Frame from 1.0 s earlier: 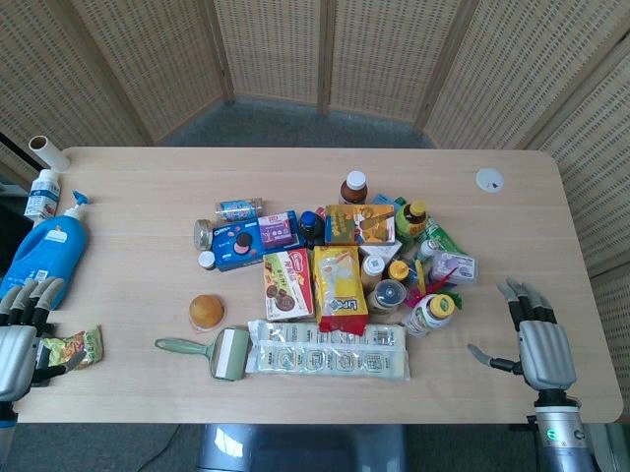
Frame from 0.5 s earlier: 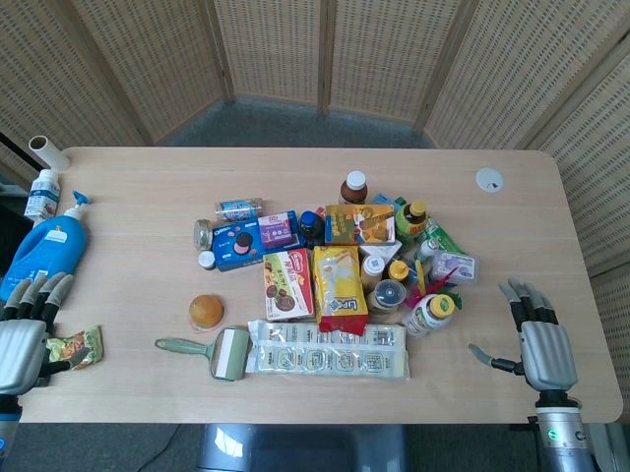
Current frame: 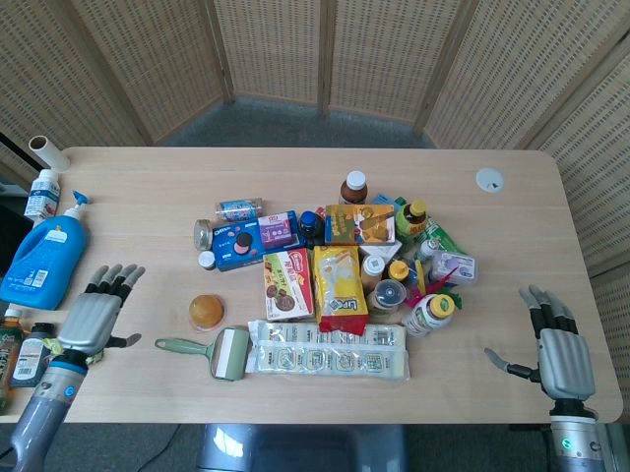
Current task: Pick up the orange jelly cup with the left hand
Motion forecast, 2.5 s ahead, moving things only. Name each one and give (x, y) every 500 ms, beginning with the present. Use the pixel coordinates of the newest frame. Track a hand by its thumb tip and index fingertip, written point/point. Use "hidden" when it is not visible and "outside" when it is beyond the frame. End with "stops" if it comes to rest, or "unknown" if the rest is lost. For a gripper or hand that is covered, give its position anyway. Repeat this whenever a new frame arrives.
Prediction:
orange jelly cup: (207, 312) (207, 312) (208, 310) (209, 304) (208, 290) (195, 257)
left hand: (140, 336)/(144, 269) (187, 327)/(201, 266) (197, 329)/(210, 282) (200, 325)/(212, 283) (204, 311)/(211, 270) (197, 278)/(198, 236)
right hand: (485, 350)/(521, 290) (503, 356)/(542, 299) (507, 356)/(548, 300) (506, 354)/(548, 298) (503, 354)/(543, 297) (500, 356)/(539, 299)

